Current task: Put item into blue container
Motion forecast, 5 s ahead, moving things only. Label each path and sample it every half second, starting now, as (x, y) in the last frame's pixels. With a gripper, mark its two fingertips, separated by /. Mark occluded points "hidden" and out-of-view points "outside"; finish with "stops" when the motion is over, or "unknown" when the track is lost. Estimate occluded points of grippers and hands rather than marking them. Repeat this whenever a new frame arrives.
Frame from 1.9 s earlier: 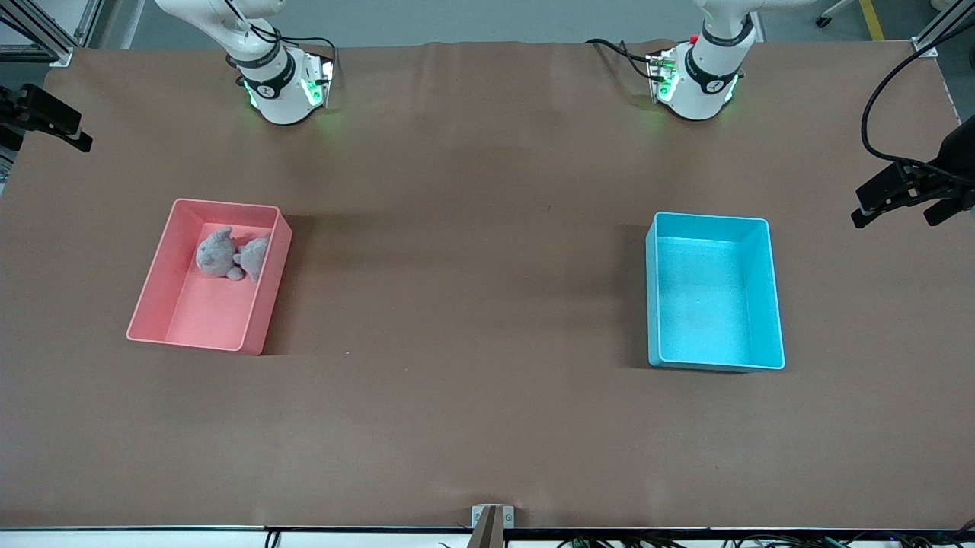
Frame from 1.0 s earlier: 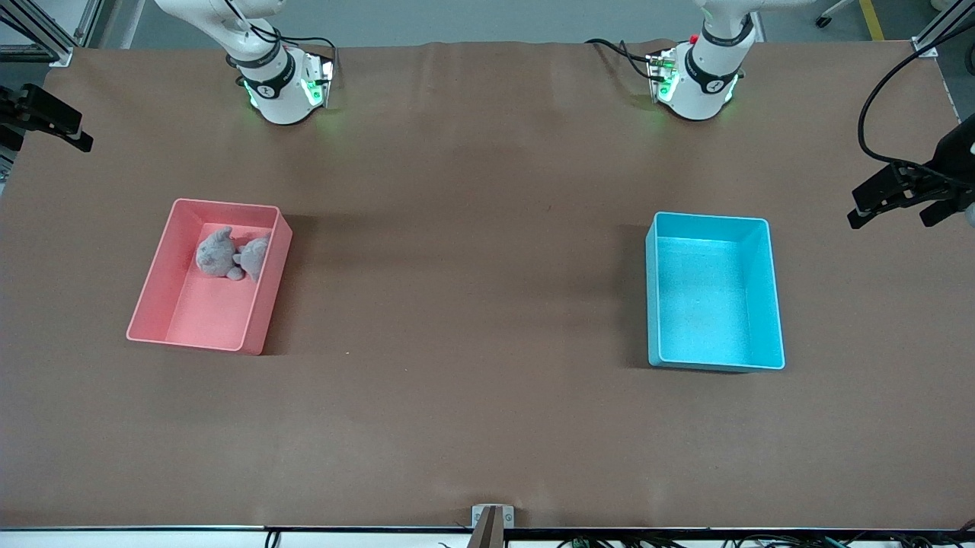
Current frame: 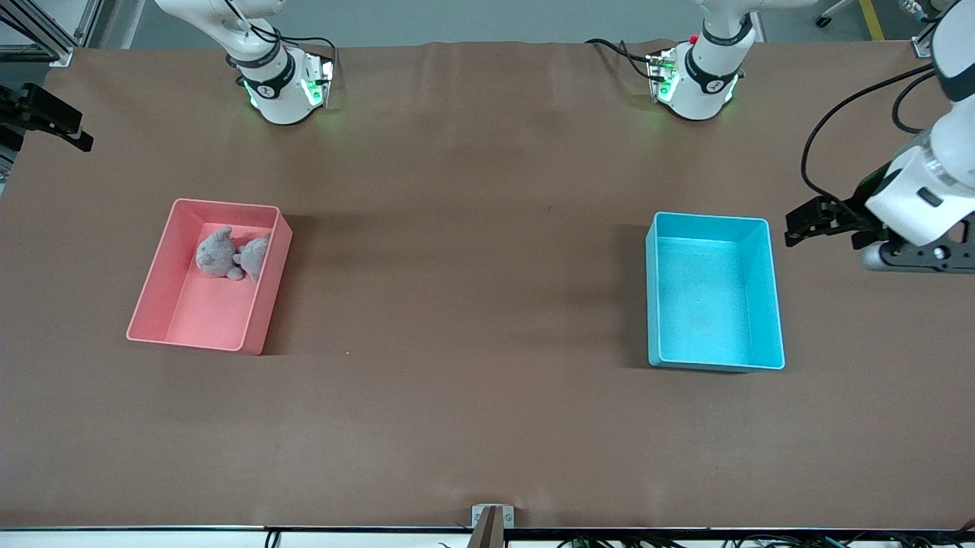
robot's left gripper: (790, 242)/(851, 244) (759, 243)/(818, 247) (752, 241)/(810, 246) stops
robot's right gripper: (24, 145)/(89, 145) (24, 145)/(89, 145) (25, 144)/(90, 145) (25, 144)/(90, 145) (25, 144)/(90, 145) (25, 144)/(90, 145) (25, 144)/(90, 144) (25, 144)/(90, 144) (25, 144)/(90, 144) (25, 144)/(90, 144) (39, 163)/(100, 165)

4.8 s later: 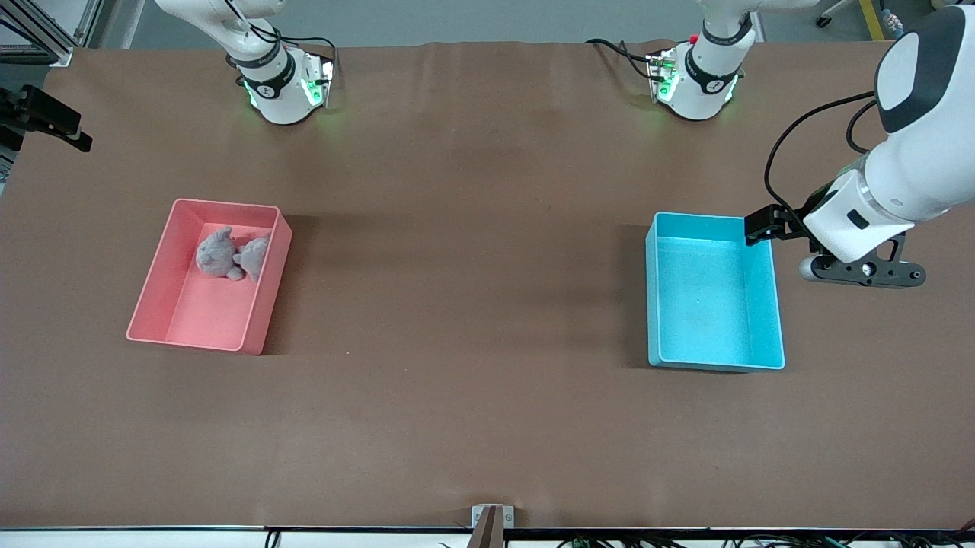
gray plush toy: (218, 254) (218, 254) (218, 254) (218, 254) (218, 254) (217, 254) (203, 256) (199, 258) (283, 260) (388, 264) (456, 274)
robot's right gripper: (24, 145)/(89, 146) (58, 208)/(114, 212) (110, 250)/(156, 256) (166, 251)/(203, 260) (194, 248)/(228, 259) (208, 247)/(235, 255) (205, 253)/(214, 256) (187, 254)/(196, 259) (286, 255)/(291, 259) (394, 261)/(396, 263) (461, 270)/(462, 271)

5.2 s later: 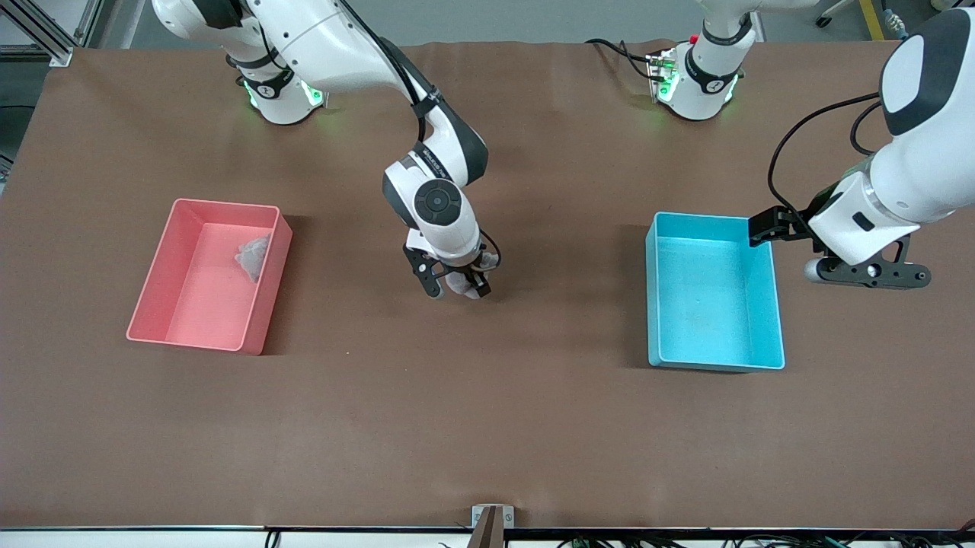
robot's left gripper: (753, 242)/(812, 247) (697, 229)/(753, 240) (647, 236)/(699, 251) (600, 248)/(650, 266) (578, 269)/(624, 285) (494, 277)/(539, 281) (463, 285)/(505, 287) (460, 286)/(501, 291) (448, 284)/(489, 290) (449, 289)/(488, 295) (453, 289)/(482, 294)
robot's right gripper: (473, 274)/(473, 275) (475, 278)/(479, 284) (464, 277)/(481, 308) (403, 276)/(429, 309) (275, 270)/(309, 302) (197, 261)/(228, 294) (211, 238)/(234, 270) (229, 236)/(245, 269) (237, 239)/(250, 273) (243, 238)/(257, 272) (250, 236)/(264, 269)

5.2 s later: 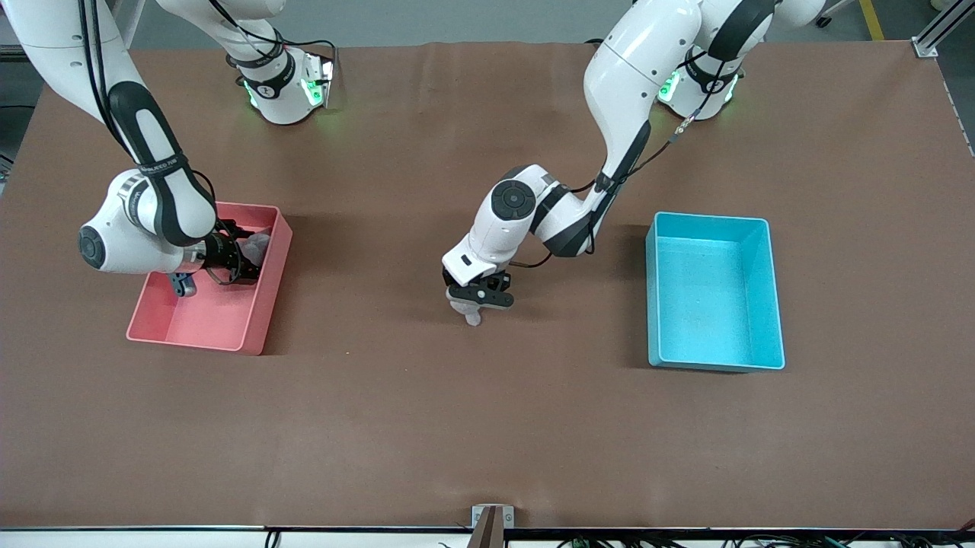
gray plush toy: (471, 295) (497, 295) (583, 277) (675, 269) (720, 280) (727, 293) (728, 295) (713, 291) (694, 280) (682, 272) (682, 272)
gray plush toy: (254, 254) (253, 252) (233, 256) (230, 265) (298, 273) (422, 280) (453, 290) (467, 285) (462, 296) (459, 303) (459, 303)
robot's left gripper: (456, 291)/(477, 294) (465, 299)/(480, 301) (578, 260)/(591, 262) (676, 249)/(689, 251) (712, 268)/(724, 270) (718, 281)/(729, 284) (717, 285)/(730, 288) (709, 286)/(750, 294) (699, 274)/(748, 284) (610, 255)/(659, 260) (514, 259)/(561, 258)
robot's right gripper: (251, 235)/(266, 268) (262, 236)/(273, 256) (241, 249)/(247, 258) (203, 260)/(210, 269) (297, 265)/(303, 275) (415, 276)/(419, 287) (446, 290)/(450, 299) (463, 280)/(469, 291) (457, 279)/(474, 313) (380, 280)/(412, 310) (246, 289)/(289, 305)

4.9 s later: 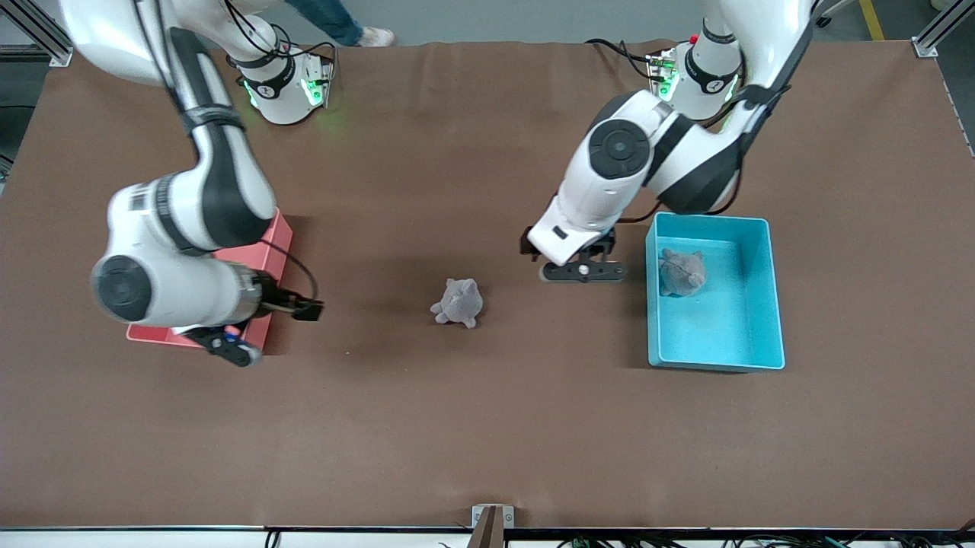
gray plush toy: (459, 303) (459, 303) (459, 303) (459, 303) (458, 305) (456, 307) (520, 300) (614, 289) (707, 278) (748, 290) (739, 304)
robot's left gripper: (535, 256)/(583, 256) (469, 275)/(512, 270) (434, 281)/(474, 277) (439, 289)/(479, 291) (443, 297)/(482, 300) (447, 298)/(472, 301) (459, 304)/(471, 305) (526, 257)/(538, 259) (695, 258)/(709, 263) (743, 280)/(756, 286) (741, 295)/(754, 301)
robot's right gripper: (276, 285)/(317, 305) (191, 286)/(238, 294) (114, 279)/(164, 284) (90, 276)/(143, 281) (83, 277)/(138, 282) (95, 269)/(148, 273) (85, 246)/(140, 249) (67, 220)/(125, 223) (56, 188)/(115, 191) (35, 164)/(96, 167) (22, 147)/(85, 150)

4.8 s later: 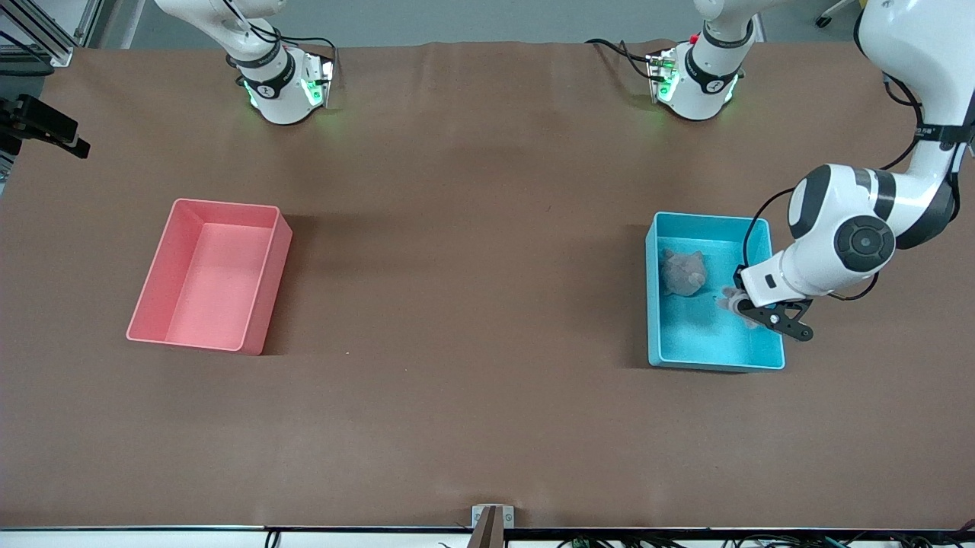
robot's left gripper: (746, 294)/(759, 300) (732, 295)/(745, 301) (726, 295)/(748, 304) (744, 277)/(793, 293) (786, 233)/(846, 240) (826, 203)/(889, 200) (854, 203)/(915, 196) (842, 205)/(902, 199) stops

